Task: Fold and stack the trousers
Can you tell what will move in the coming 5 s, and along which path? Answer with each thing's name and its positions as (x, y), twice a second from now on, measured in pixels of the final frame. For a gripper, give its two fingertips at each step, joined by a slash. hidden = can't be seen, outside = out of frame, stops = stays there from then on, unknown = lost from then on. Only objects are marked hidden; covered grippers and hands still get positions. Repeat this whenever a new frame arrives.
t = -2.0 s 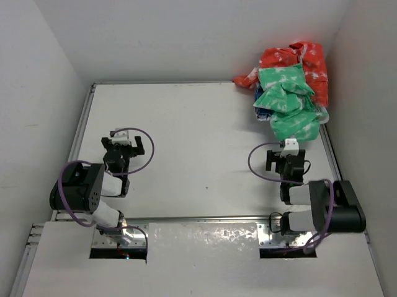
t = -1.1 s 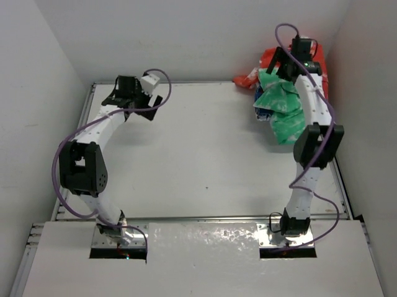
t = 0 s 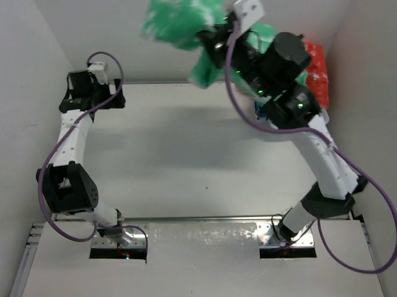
green tie-dye trousers: (214, 37) (165, 124) (197, 136) (198, 136) (200, 149) (185, 158) (181, 160) (180, 159) (163, 150) (167, 148) (174, 147)
robot's left gripper: (104, 100)/(125, 100) (56, 89)/(80, 84) (117, 120)/(133, 125) (161, 164)/(171, 177) (152, 125)/(152, 125) (153, 90)/(165, 97) (138, 120)/(148, 127) (144, 160)/(155, 171) (125, 130)/(125, 130) (130, 92)/(144, 100) (115, 166)/(129, 170)
robot's right gripper: (200, 27)/(201, 26) (159, 75)/(160, 75) (223, 114)/(227, 114) (217, 116)/(228, 114) (211, 162)/(211, 162) (172, 152)/(183, 141) (197, 112)/(211, 110) (199, 125)/(213, 124) (199, 137)/(199, 137) (222, 122)/(222, 122) (236, 116)/(236, 116)

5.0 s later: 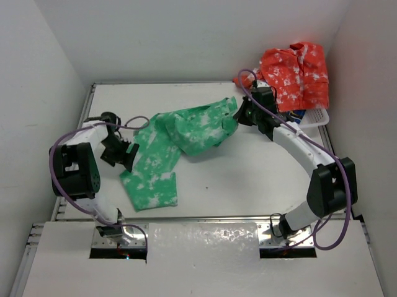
green tie-dye trousers: (174, 147) (174, 147) (166, 117) (167, 121) (180, 128) (181, 136) (181, 137) (183, 138) (183, 138) (182, 142) (191, 157)
robot's left gripper: (115, 166)/(130, 170) (123, 177)/(123, 177) (87, 87)/(87, 87) (76, 94)/(76, 94) (109, 115)/(112, 117) (93, 116)/(106, 122) (108, 170)/(121, 176) (115, 174)/(115, 175) (64, 117)/(64, 117) (53, 129)/(53, 129) (63, 176)/(63, 176)
robot's right gripper: (236, 116)/(236, 116) (240, 116)/(240, 116) (250, 93)/(250, 93) (264, 94)/(264, 94) (262, 118)/(262, 118) (261, 122)/(261, 122) (262, 124)/(262, 124) (262, 134)/(262, 134) (273, 135)/(273, 135) (284, 138)/(284, 138) (289, 190)/(289, 190)

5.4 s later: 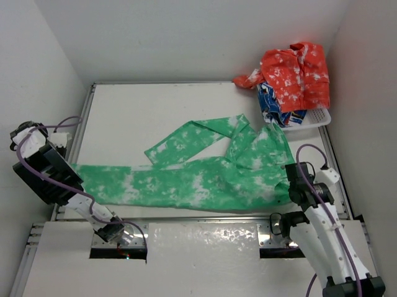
robot's left gripper: (61, 177)/(61, 177) (60, 169)/(75, 171) (140, 147)/(150, 154) (142, 153)/(154, 159) (154, 161)/(155, 162) (136, 137)/(137, 137) (79, 92)/(79, 93) (85, 145)/(90, 148) (68, 133)/(76, 135) (82, 160)/(87, 160) (79, 126)/(79, 126)
robot's right gripper: (301, 193)/(301, 193) (309, 179)/(325, 195) (273, 128)/(295, 135) (265, 124)/(282, 125) (272, 124)/(275, 124) (278, 122)/(278, 122) (285, 125)/(285, 125) (285, 127)/(285, 127) (285, 126)/(285, 126) stops

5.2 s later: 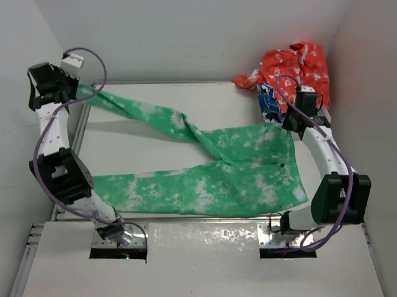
green tie-dye trousers: (198, 166) (203, 173) (203, 173) (203, 173) (203, 173) (202, 167) (200, 160) (203, 171) (202, 167) stops
robot's left gripper: (71, 88)/(71, 88) (83, 164)/(84, 164) (71, 151)/(80, 161) (79, 151)/(86, 152) (85, 156)/(93, 157) (88, 142)/(88, 142) (53, 91)/(53, 91) (78, 145)/(78, 145) (76, 105)/(77, 105) (90, 166)/(96, 172) (71, 115)/(80, 117)
robot's right gripper: (288, 124)/(288, 124) (294, 126)/(294, 126) (295, 126)/(295, 126) (295, 126)/(295, 126) (294, 126)/(294, 126) (297, 122)/(297, 122) (315, 117)/(315, 117) (310, 124)/(310, 124) (308, 124)/(308, 124) stops

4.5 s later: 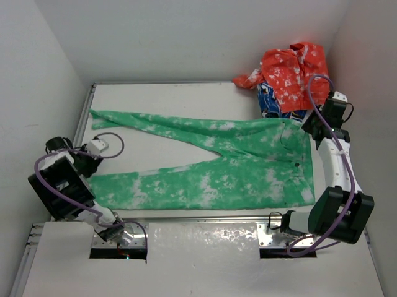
robot's left gripper: (90, 164)/(95, 169) (70, 118)/(79, 120) (84, 114)/(96, 109) (92, 108)/(101, 103) (98, 109)/(98, 109) (86, 92)/(86, 92) (96, 169)/(96, 169) (84, 150)/(85, 150) (80, 157)/(90, 153) (98, 162)/(98, 162) (110, 110)/(110, 110)

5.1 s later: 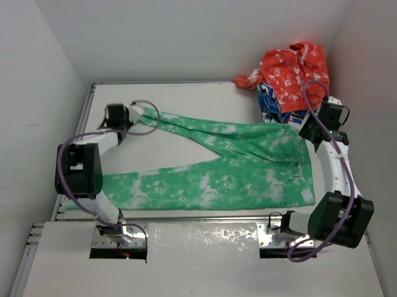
green tie-dye trousers: (207, 169) (207, 170) (207, 170) (206, 170) (206, 170) (206, 169) (203, 167) (193, 154) (194, 174) (195, 180) (196, 183)
robot's left gripper: (116, 127)/(116, 127) (131, 143)/(137, 153) (141, 146)/(151, 163) (123, 127)/(136, 139) (107, 157)/(118, 159) (107, 163)/(116, 165) (101, 143)/(101, 143) (55, 101)/(55, 101) (57, 154)/(57, 154) (49, 168)/(49, 168) (60, 198)/(60, 198)
robot's right gripper: (304, 131)/(304, 131) (302, 131)/(302, 131) (301, 130)/(301, 130) (299, 130)/(299, 130) (299, 129)/(299, 129) (298, 129)/(298, 129) (302, 121)/(302, 121) (309, 115)/(309, 115) (308, 153)/(308, 153) (314, 151)/(314, 151) (310, 185)/(310, 185)

